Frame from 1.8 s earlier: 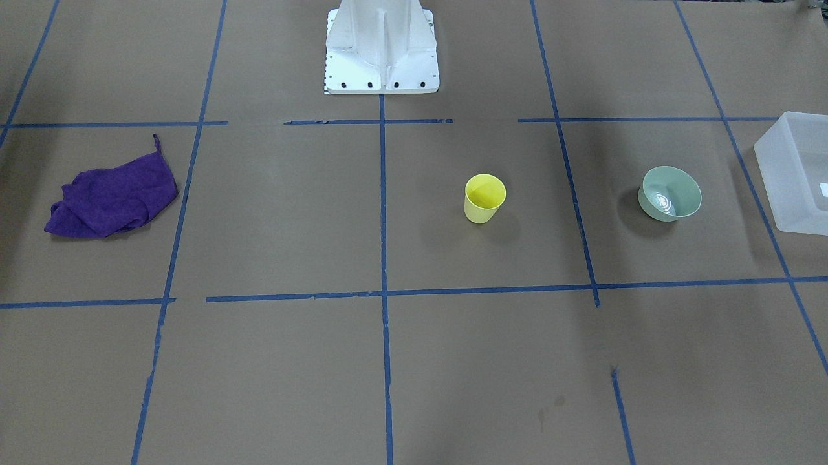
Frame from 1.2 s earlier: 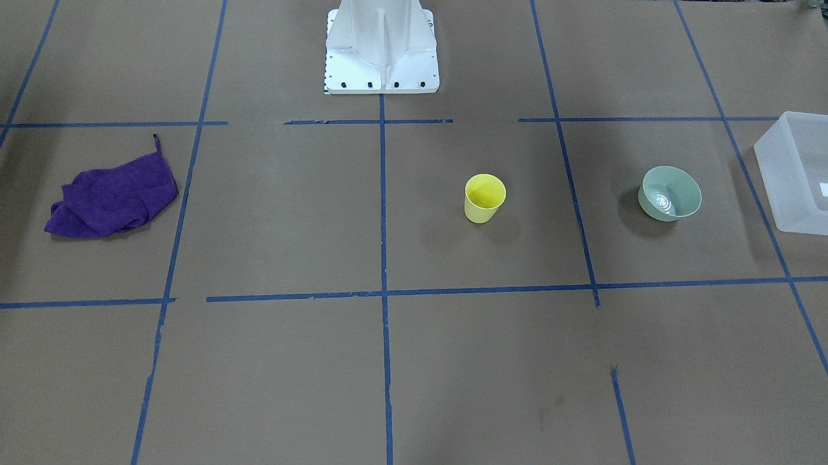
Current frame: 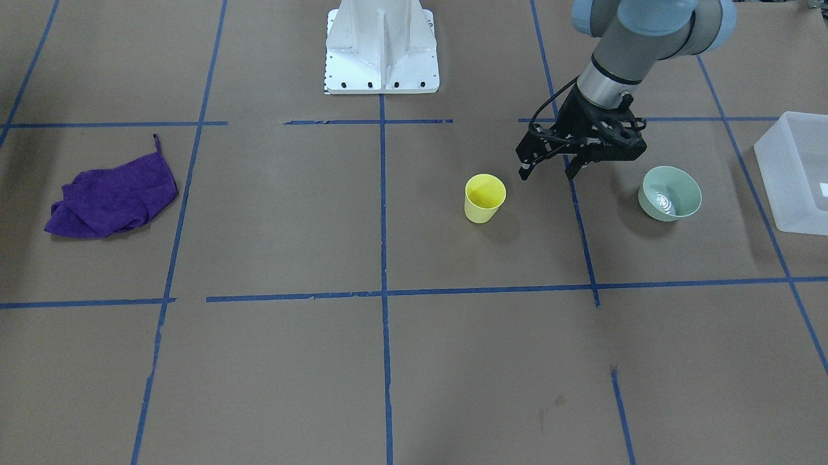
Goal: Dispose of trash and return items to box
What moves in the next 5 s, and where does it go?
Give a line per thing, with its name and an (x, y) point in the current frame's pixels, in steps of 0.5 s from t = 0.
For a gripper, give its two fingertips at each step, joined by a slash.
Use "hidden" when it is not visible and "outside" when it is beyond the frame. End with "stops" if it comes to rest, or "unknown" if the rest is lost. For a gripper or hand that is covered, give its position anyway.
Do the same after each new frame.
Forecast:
yellow cup: (484, 199) (484, 199) (484, 199) (484, 196) (485, 192) (530, 191) (603, 192) (672, 192) (716, 191) (760, 190) hidden
robot's left gripper: (566, 178)/(523, 178) (542, 193)/(501, 196) (530, 189)/(489, 191) (514, 191)/(480, 193) (501, 194)/(499, 194) (519, 186)/(517, 186) (580, 189)/(578, 189) (713, 194)/(711, 194) (776, 192)/(773, 192) (801, 192)/(799, 191) (826, 197)/(824, 197)
robot's right gripper: outside outside outside outside outside outside outside (74, 192)/(26, 192) (134, 211)/(88, 212) (150, 225)/(104, 227) (136, 224)/(111, 224)

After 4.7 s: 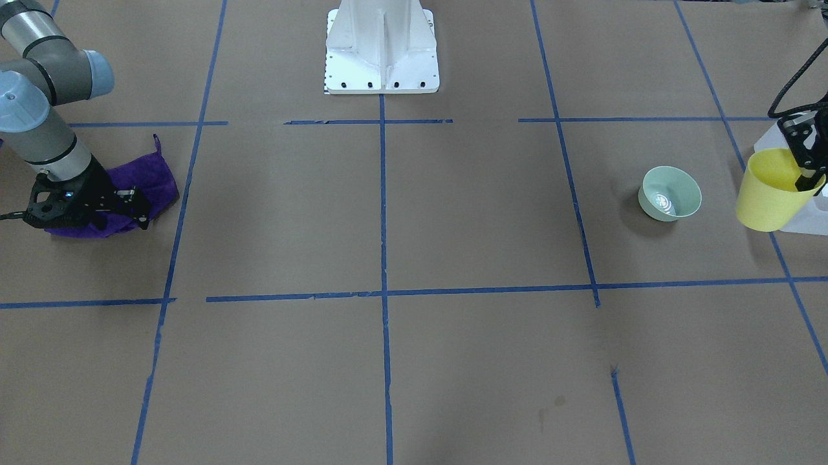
yellow cup: (774, 190) hidden hidden hidden hidden hidden (823, 161) (820, 163) (816, 166) (809, 169) (809, 170)
purple cloth: (114, 196) (120, 195) (126, 193) (132, 191) (75, 160) (17, 128) hidden hidden hidden hidden hidden
robot's left gripper: (807, 193)/(805, 192) outside outside outside outside outside outside outside outside/(827, 169) outside/(818, 168) outside/(821, 158)
robot's right gripper: (147, 226)/(105, 226) (131, 220)/(115, 220) (120, 200)/(118, 200) (98, 170)/(96, 169) (4, 133)/(2, 133) outside outside outside outside stops

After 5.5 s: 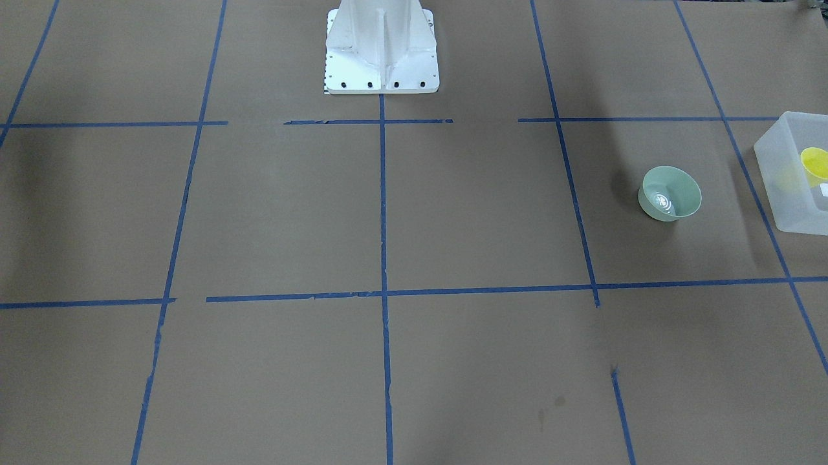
pale green bowl: (670, 194) (670, 194) (670, 194) (670, 194) (670, 194) (670, 194) (670, 194) (670, 190) (668, 166) hidden hidden
robot's left gripper: outside outside outside (825, 167)/(780, 161) (759, 174)/(720, 168) (719, 188)/(685, 185) (704, 193)/(682, 192) (690, 195)/(683, 194) (676, 173)/(675, 172) (704, 161)/(702, 161) (770, 179)/(768, 179)

